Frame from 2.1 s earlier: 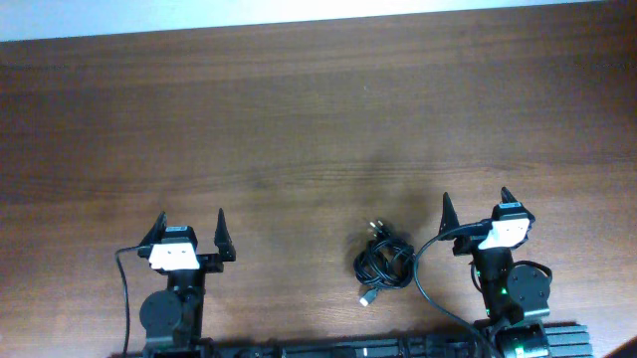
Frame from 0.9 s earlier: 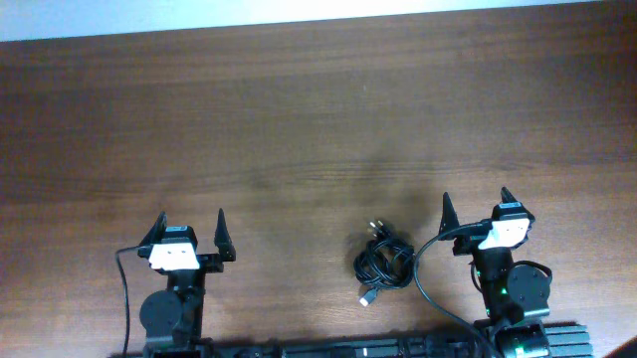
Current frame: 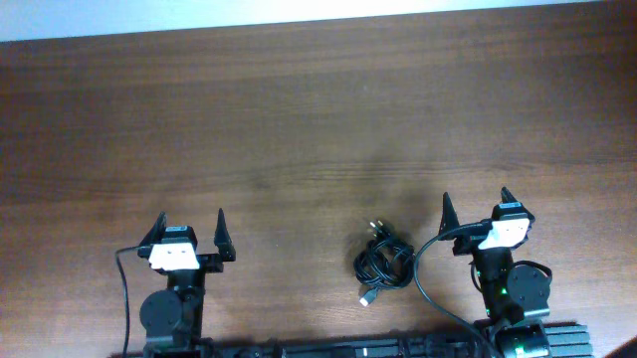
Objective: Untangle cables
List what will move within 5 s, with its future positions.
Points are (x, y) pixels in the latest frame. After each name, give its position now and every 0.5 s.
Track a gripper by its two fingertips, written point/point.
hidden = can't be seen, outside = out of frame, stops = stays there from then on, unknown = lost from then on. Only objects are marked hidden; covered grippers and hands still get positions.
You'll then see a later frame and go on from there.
tangled black cable bundle: (384, 263) (384, 263) (384, 263) (384, 263) (384, 263) (384, 263) (382, 266) (374, 268) (366, 256) (394, 190) (394, 190)
robot's left gripper: (166, 213)/(220, 210) (158, 207)/(216, 206) (188, 168)/(239, 174) (194, 169)/(244, 174) (194, 171)/(244, 176) (193, 165)/(243, 172) (187, 136)/(239, 144) (188, 133)/(240, 141) (189, 135)/(240, 143) (198, 139)/(247, 148) (199, 141)/(248, 150)
robot's right gripper: (446, 194)/(499, 188) (446, 194)/(499, 188) (446, 194)/(499, 188) (426, 210)/(475, 187) (427, 209)/(476, 199) (409, 234)/(449, 229) (370, 263)/(404, 247) (353, 278)/(378, 264) (351, 260)/(365, 253) (371, 168)/(406, 165) (427, 175)/(476, 182)

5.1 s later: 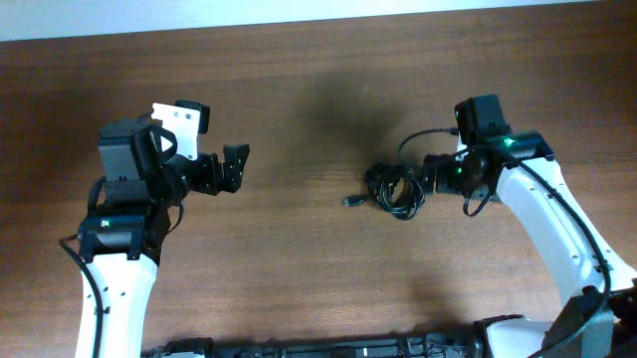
tangled black cable bundle: (394, 190) (394, 188) (395, 185) (395, 183) (374, 126) (353, 147) (314, 138) (306, 142) (321, 142) (336, 121) (341, 118)
robot's left gripper: (199, 140)/(248, 149) (200, 125)/(249, 137) (206, 129)/(254, 142) (212, 142)/(257, 151) (263, 137)/(294, 157) (314, 131)/(341, 165) (339, 153)/(341, 156) (296, 155)/(296, 161) (297, 133)/(298, 137) (328, 135)/(330, 140) (347, 146)/(347, 151)
robot's right gripper: (427, 183)/(476, 189) (421, 191)/(466, 198) (411, 183)/(437, 187) (413, 182)/(414, 182) (399, 111)/(399, 110) (373, 124)/(373, 123) (359, 138)/(365, 128) (375, 157)/(420, 115) (356, 172)/(388, 132) (347, 152)/(360, 140) (354, 140)/(354, 140)

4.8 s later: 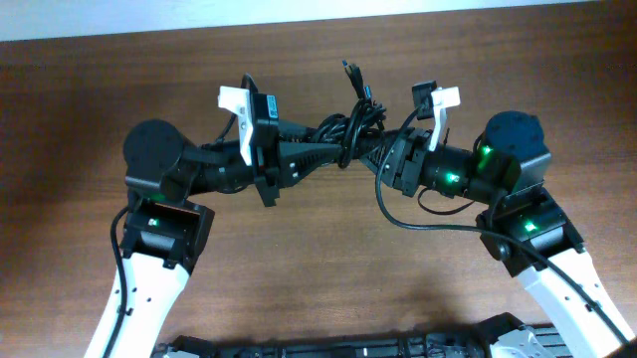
tangled black cable bundle: (347, 125) (332, 108) (324, 91) (336, 91) (354, 109) (351, 118) (328, 101) (343, 108) (333, 107) (324, 106) (315, 99)
robot's left gripper: (340, 142)/(341, 147) (341, 122)/(343, 126) (292, 81)/(295, 81) (336, 108)/(338, 111) (349, 122)/(351, 126) (345, 121)/(346, 125) (316, 103)/(317, 106) (332, 112)/(333, 115) (342, 123)/(343, 126) (317, 101)/(319, 102) (271, 73)/(274, 73)
robot's right gripper: (350, 145)/(355, 141) (354, 145)/(355, 145) (354, 163)/(355, 163) (352, 135)/(360, 131) (350, 127)/(362, 118) (351, 138)/(365, 137) (348, 135)/(355, 126) (348, 142)/(356, 134) (351, 136)/(358, 130) (351, 157)/(351, 157) (351, 166)/(368, 160)

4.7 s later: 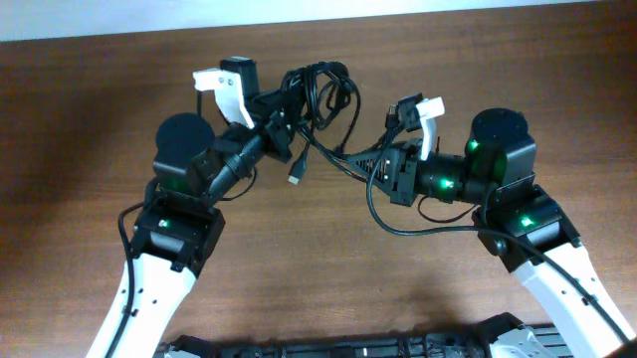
tangled black cable bundle: (320, 105) (312, 95) (305, 85) (323, 94) (286, 83) (307, 122) (341, 172) (366, 196) (376, 181) (382, 171) (381, 169)
robot's left gripper: (300, 88)/(302, 88) (267, 70)/(269, 70) (275, 73)/(276, 71) (305, 83)/(305, 81) (250, 64)/(251, 63) (340, 139)/(341, 142) (346, 192)/(346, 196) (352, 168)/(353, 177) (335, 121)/(355, 181) (366, 155)/(366, 215) (352, 137)/(356, 193)
robot's right gripper: (350, 161)/(350, 161) (349, 168)/(365, 159) (315, 165)/(328, 150) (325, 164)/(325, 164) (323, 178)/(339, 167) (391, 158)/(415, 140) (392, 196)/(402, 170) (390, 200)/(390, 199) (419, 165)/(419, 165) (406, 173)/(406, 172) (409, 171)/(409, 170)

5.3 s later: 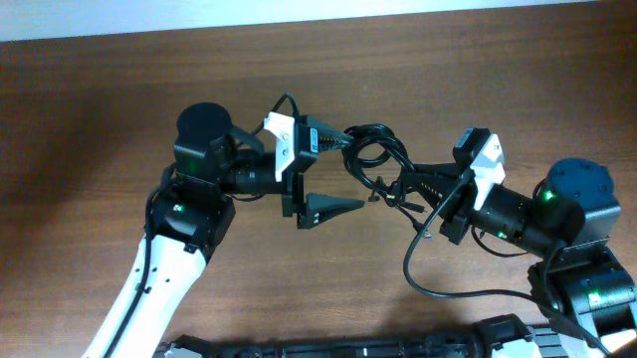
tangled black cable bundle: (381, 167) (375, 174) (379, 163) (375, 153) (375, 167) (380, 184) (391, 200) (398, 185) (397, 176) (396, 166) (396, 158)
robot's left gripper: (359, 145)/(363, 204) (372, 176)/(372, 176) (375, 138)/(375, 138) (366, 110)/(366, 110) (372, 155)/(372, 155) (377, 183)/(377, 183) (396, 193)/(396, 193) (394, 195)/(394, 195) (392, 170)/(392, 170) stops
robot's right gripper: (406, 170)/(406, 170) (404, 173)/(404, 173) (403, 184)/(403, 184) (399, 189)/(404, 183) (388, 181)/(422, 137) (396, 160)/(437, 123) (392, 174)/(430, 141) (395, 148)/(427, 117) (408, 134)/(422, 121) (412, 130)/(413, 130) (415, 114)/(415, 113)

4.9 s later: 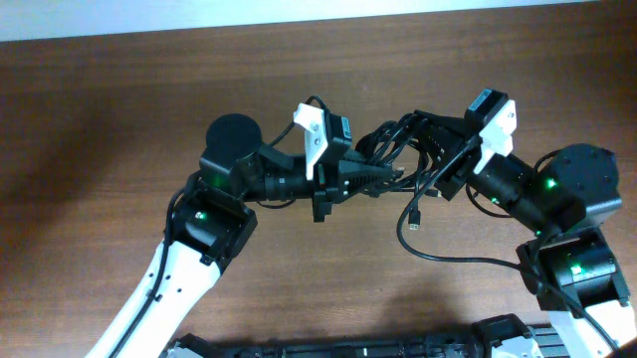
tangled black cable bundle: (396, 156) (396, 166) (374, 148) (358, 150) (353, 140) (362, 150) (373, 158) (380, 159) (375, 170) (372, 180) (369, 183)
robot's left gripper: (392, 174)/(392, 174) (390, 164)/(390, 164) (362, 138)/(362, 138) (343, 132)/(343, 132) (354, 141)/(354, 141) (363, 147)/(363, 147) (376, 154)/(376, 154) (376, 148)/(377, 151) (371, 134)/(381, 177) (372, 145)/(379, 170) (372, 155)/(376, 167)
robot's right gripper: (414, 114)/(415, 114) (395, 165)/(439, 132) (400, 157)/(445, 132) (391, 179)/(421, 148) (391, 182)/(419, 152) (395, 166)/(398, 163) (388, 173)/(396, 160) (391, 169)/(391, 169) (391, 183)/(391, 183) (391, 194)/(391, 194) (390, 195)/(391, 195)

